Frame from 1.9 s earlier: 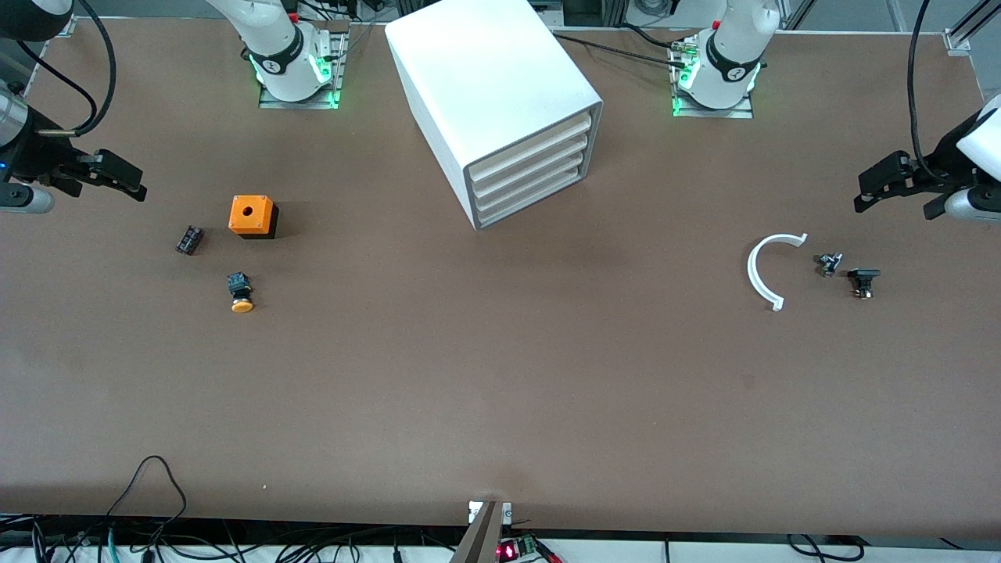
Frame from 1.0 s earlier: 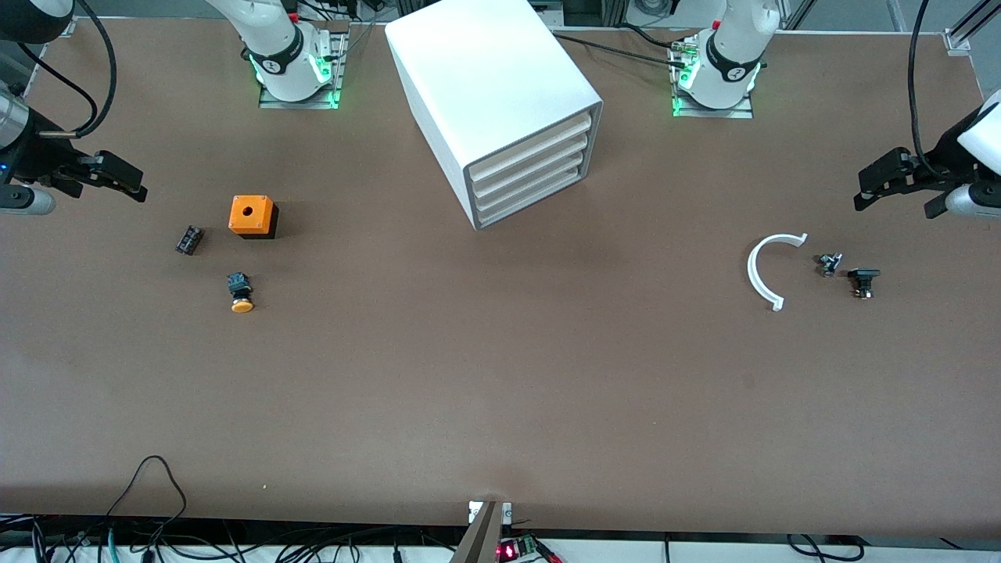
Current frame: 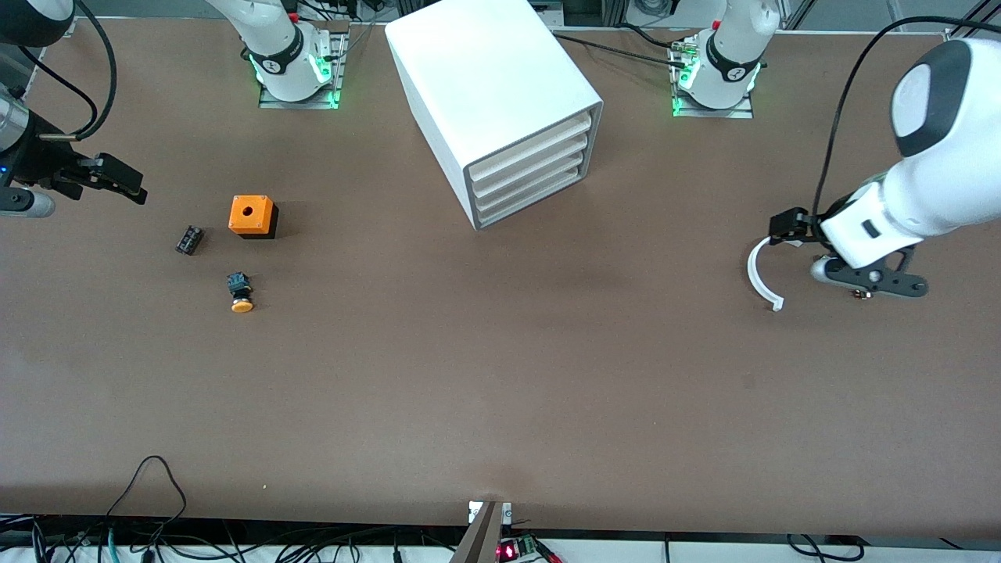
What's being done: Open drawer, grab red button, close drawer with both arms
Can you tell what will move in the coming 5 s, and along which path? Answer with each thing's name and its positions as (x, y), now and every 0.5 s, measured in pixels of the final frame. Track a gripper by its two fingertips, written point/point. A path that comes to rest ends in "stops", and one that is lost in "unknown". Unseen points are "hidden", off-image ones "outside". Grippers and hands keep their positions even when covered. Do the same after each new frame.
white drawer: (507, 125) (507, 125) (507, 125) (507, 125) (507, 125) (508, 128) (519, 146) (537, 174) (556, 203) stops
robot's left gripper: (775, 239)/(830, 250) (687, 220)/(726, 232) (623, 195)/(645, 207) (570, 162)/(586, 178) (556, 147)/(568, 161) (553, 146)/(556, 150) (587, 197)/(589, 199) (605, 233)/(610, 238) (626, 254)/(646, 272) (689, 275)/(713, 296) (762, 272)/(798, 299)
robot's right gripper: (86, 195)/(144, 199) (91, 202)/(149, 207) (93, 203)/(151, 207) (132, 220)/(189, 219) (188, 231)/(243, 225) (210, 230)/(264, 222) (266, 226)/(319, 211) (384, 249)/(429, 221) (484, 246)/(506, 203) (524, 258)/(534, 213) (543, 235)/(539, 192)

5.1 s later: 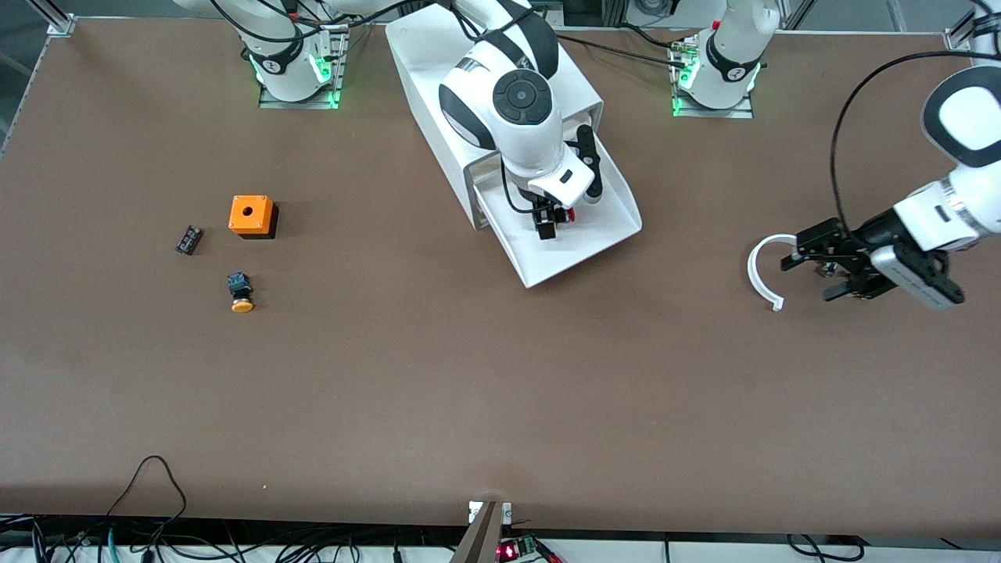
red push button: (555, 216) (555, 216) (555, 216) (555, 216) (562, 217) (551, 244) (475, 293) (387, 294) (326, 295) (303, 293) (289, 291)
robot's left gripper: (783, 268)/(823, 296) (835, 249)/(887, 269) (860, 234)/(916, 233) (859, 230)/(918, 221) (861, 230)/(919, 219) (860, 229)/(918, 219) (801, 248)/(854, 231) (709, 285)/(751, 262) (647, 305)/(680, 280) (613, 290)/(646, 268) (576, 260)/(612, 243)
robot's right gripper: (546, 232)/(541, 189) (542, 237)/(537, 195) (540, 239)/(535, 200) (543, 229)/(540, 209) (551, 231)/(548, 213) (551, 245)/(555, 226) (447, 304)/(462, 289) (367, 290)/(387, 285) (322, 283)/(340, 283) (297, 275)/(315, 274) (273, 281)/(295, 278)

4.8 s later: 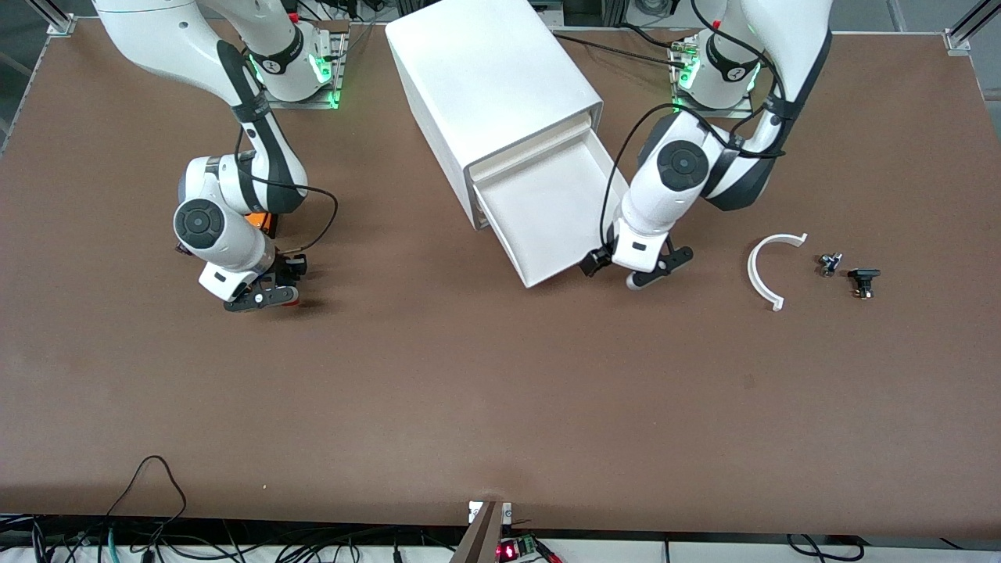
white drawer: (557, 205) (532, 165) (512, 134) (507, 126) stops
robot's left gripper: (589, 271)/(624, 253) (559, 238)/(596, 225) (534, 200)/(573, 192) (527, 187)/(567, 181) (532, 188)/(572, 180) (562, 225)/(603, 212) (653, 249)/(703, 241) (758, 229)/(818, 229) (834, 210)/(899, 212) (882, 201)/(949, 206) (881, 200)/(949, 205)
robot's right gripper: (278, 279)/(296, 276) (260, 282)/(300, 278) (228, 256)/(279, 256) (197, 244)/(255, 243) (120, 242)/(178, 249) (94, 218)/(151, 227) (101, 188)/(158, 191) (87, 191)/(146, 194) (73, 191)/(133, 194) (71, 191)/(132, 194) (63, 190)/(126, 194)

